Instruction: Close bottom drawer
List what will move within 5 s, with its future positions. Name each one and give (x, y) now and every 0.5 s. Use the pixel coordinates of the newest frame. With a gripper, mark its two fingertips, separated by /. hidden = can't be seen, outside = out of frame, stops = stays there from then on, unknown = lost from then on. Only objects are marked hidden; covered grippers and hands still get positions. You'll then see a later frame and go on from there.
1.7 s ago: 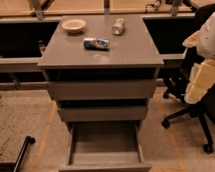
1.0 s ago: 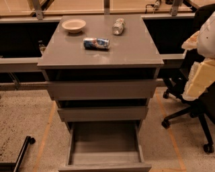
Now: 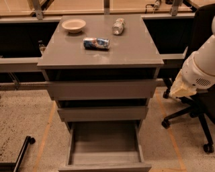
robot gripper with yellowish fingers: (172, 90)/(170, 95) (165, 96)/(163, 101) (157, 110)/(156, 114) (151, 123)/(150, 127) (147, 127)/(146, 131) (143, 131)/(142, 134) (138, 139)/(137, 143) (135, 146)/(134, 149) (135, 148)/(134, 152) (133, 151)/(132, 155) (133, 153)/(132, 157)

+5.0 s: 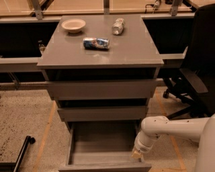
grey drawer: (105, 149) (105, 149) (105, 149) (105, 149) (105, 149) (105, 149) (105, 147) (105, 144) (105, 139) (105, 135) (104, 131)
robot gripper with yellowish fingers: (133, 153)/(132, 157) (135, 156)/(135, 159) (137, 159)/(137, 162) (137, 161)/(138, 163) (138, 162)/(138, 165) (139, 167)/(140, 170) (138, 170)/(139, 171) (137, 170)/(138, 171) (136, 167)/(137, 169) (133, 162)/(134, 164) (131, 158)/(133, 161)

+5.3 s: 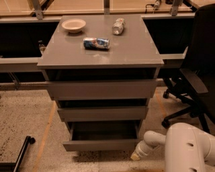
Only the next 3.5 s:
grey drawer: (104, 131) (104, 126) (104, 125) (104, 125) (104, 122) stops
robot gripper with yellowish fingers: (131, 157)/(132, 159) (130, 149)/(131, 152) (129, 147)/(131, 149) (128, 142)/(130, 144) (126, 138)/(128, 140) (126, 139)/(128, 141) (126, 139)/(128, 141) (128, 135)/(124, 146)

